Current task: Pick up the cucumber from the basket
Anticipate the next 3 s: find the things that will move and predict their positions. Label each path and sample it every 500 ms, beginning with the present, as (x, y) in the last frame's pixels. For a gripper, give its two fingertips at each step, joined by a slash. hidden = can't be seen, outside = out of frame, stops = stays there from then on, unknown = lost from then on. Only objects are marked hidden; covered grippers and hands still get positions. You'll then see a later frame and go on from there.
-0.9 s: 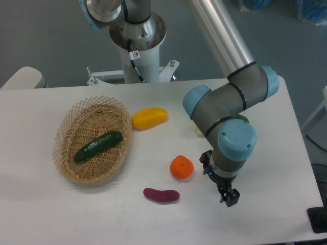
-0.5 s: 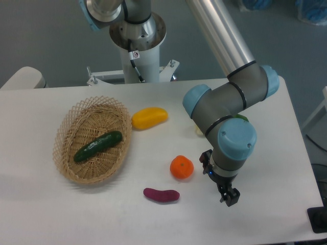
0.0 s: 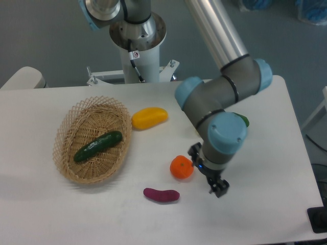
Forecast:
dark green cucumber: (98, 146) (98, 146) (98, 146) (98, 146) (109, 148) (119, 150) (130, 152)
black robot gripper: (220, 192)/(197, 163) (182, 179)/(162, 156) (143, 166)/(127, 148) (104, 153)/(92, 141) (113, 155)/(102, 143) (122, 157)/(112, 146) (131, 159)/(122, 148)

